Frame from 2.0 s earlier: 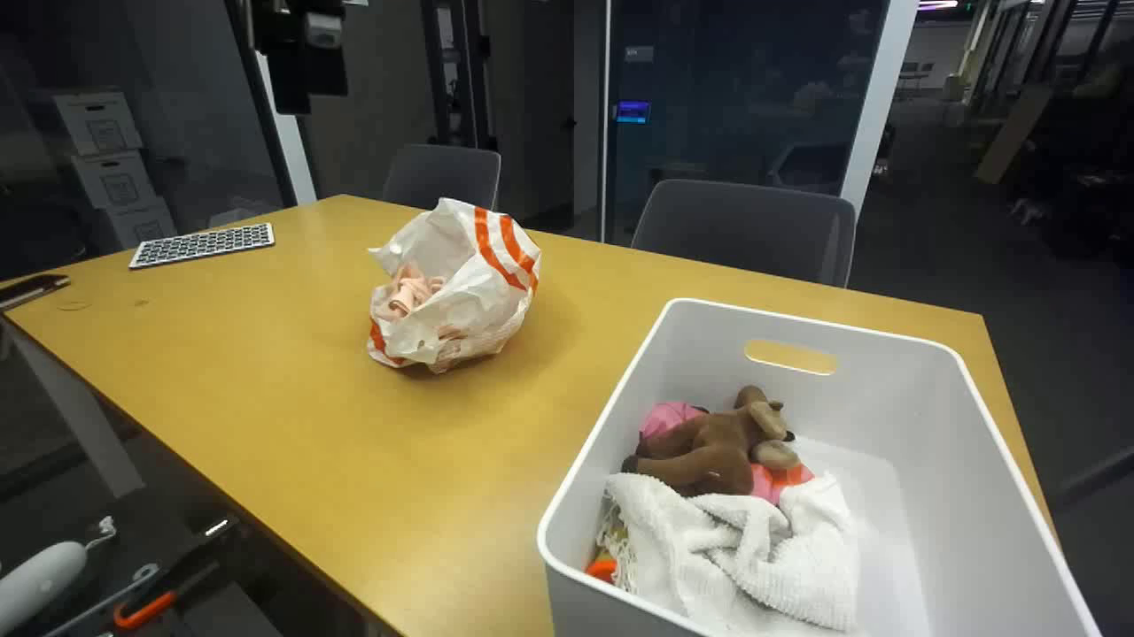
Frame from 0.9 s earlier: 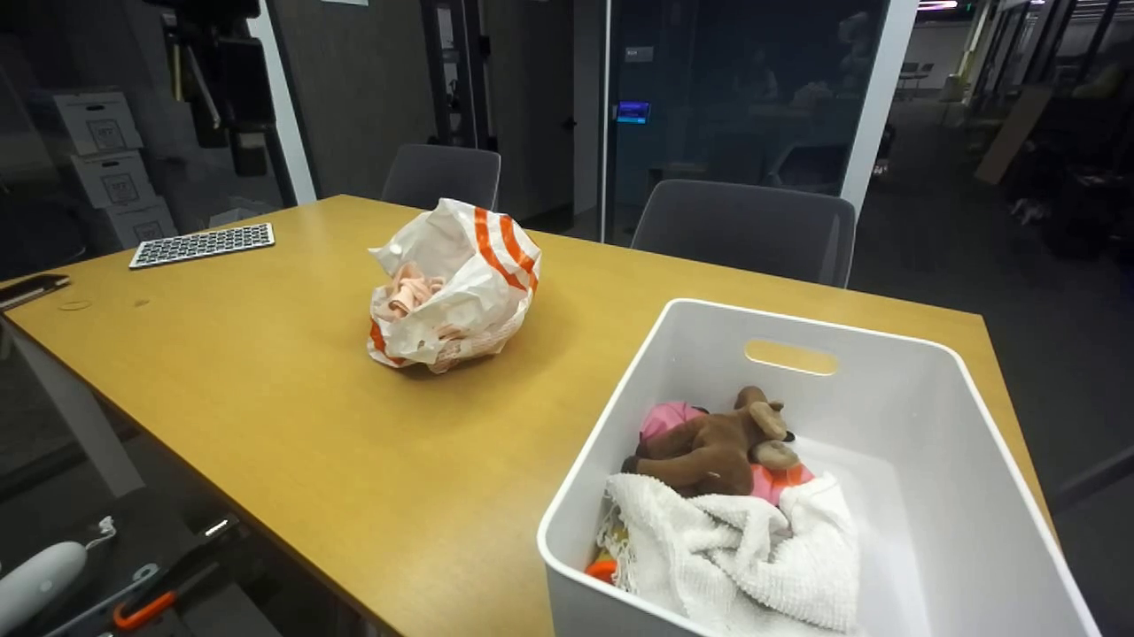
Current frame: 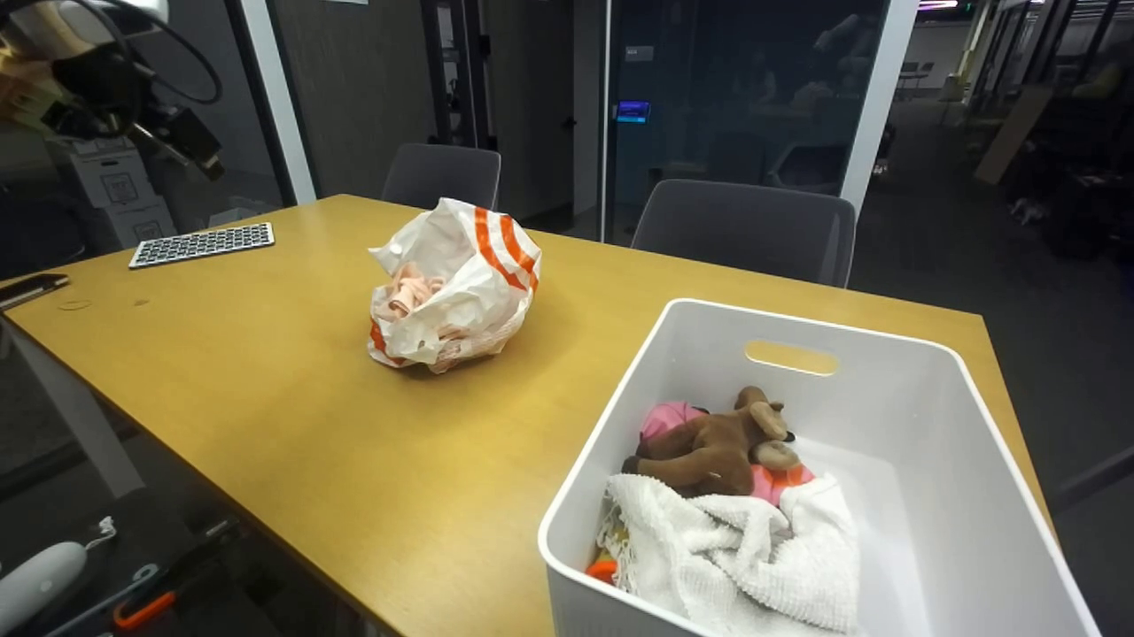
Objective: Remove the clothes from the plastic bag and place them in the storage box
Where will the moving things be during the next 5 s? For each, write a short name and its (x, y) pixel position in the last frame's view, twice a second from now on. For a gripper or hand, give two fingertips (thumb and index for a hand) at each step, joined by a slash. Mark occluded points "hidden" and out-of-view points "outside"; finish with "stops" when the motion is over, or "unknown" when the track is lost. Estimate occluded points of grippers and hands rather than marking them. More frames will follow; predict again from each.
human hand: outside outside outside outside (17, 426)/(19, 454) (46, 423)/(53, 453) outside outside outside outside outside
gripper: (218, 176)/(160, 154) (223, 192)/(165, 172) (268, 235)/(214, 229) (309, 229)/(263, 230) (330, 263)/(289, 264) (390, 289)/(354, 287) (396, 294)/(361, 293) (421, 266)/(388, 267) (406, 282)/(373, 284) (380, 296)/(348, 293) (417, 272)/(386, 273)

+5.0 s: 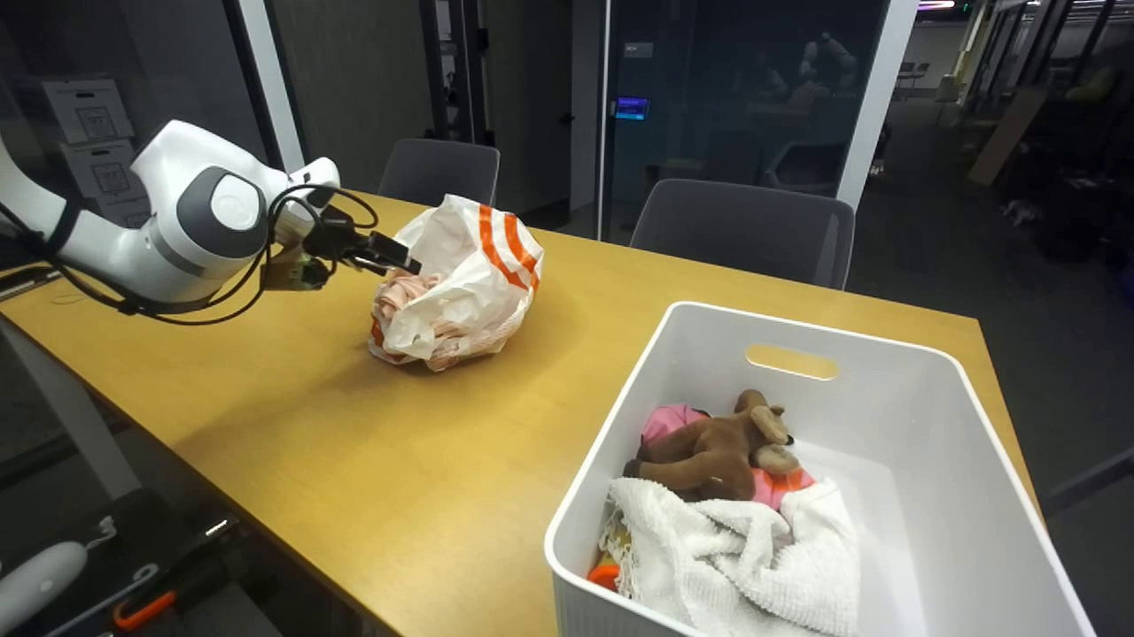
pale pink cloth: (427, 313) (427, 315) (427, 315) (426, 312) (422, 293) (416, 268) (423, 227) (452, 179) (496, 136) (577, 144) (663, 166)
gripper: (417, 272)/(386, 273) (428, 284)/(398, 288) (428, 301)/(409, 305) (425, 301)/(419, 302) (425, 267)/(418, 267) (407, 240)/(400, 237) (423, 186)/(417, 183) (454, 120)/(449, 115) (489, 63)/(486, 56) (556, 18)/(555, 10) (648, 34)/(648, 26)

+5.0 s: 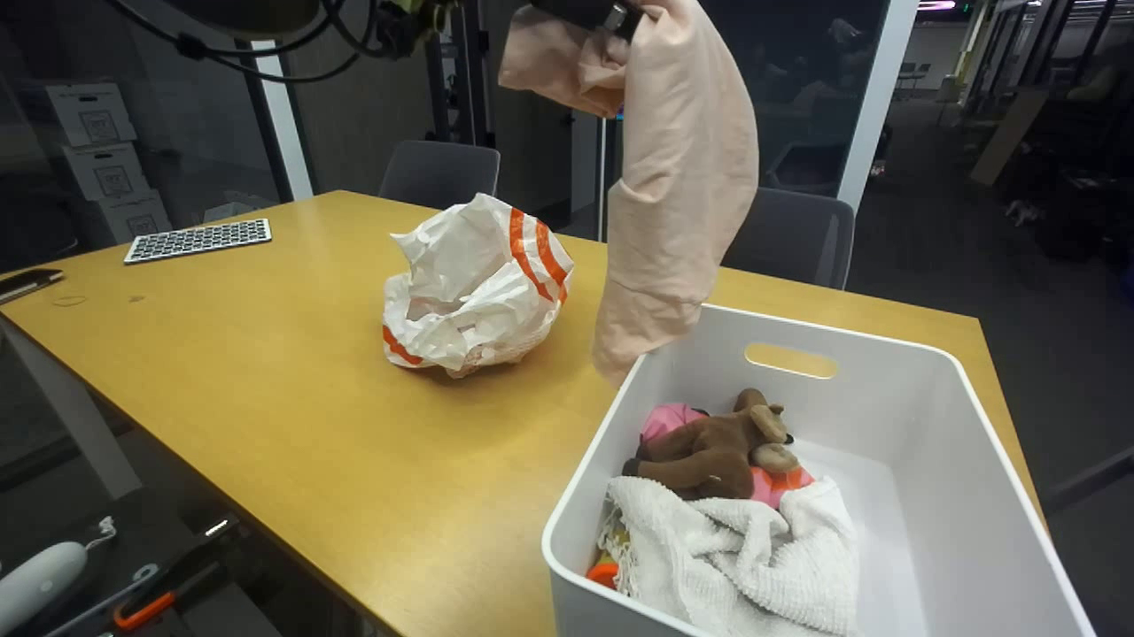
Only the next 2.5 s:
pale pink cloth: (663, 166) (766, 214) (780, 288) (734, 446) stops
gripper: (648, 34)/(648, 26) (777, 120)/(778, 113) (798, 186)/(811, 167) (749, 195)/(786, 154) (674, 87)/(705, 53) (571, 13)/outside

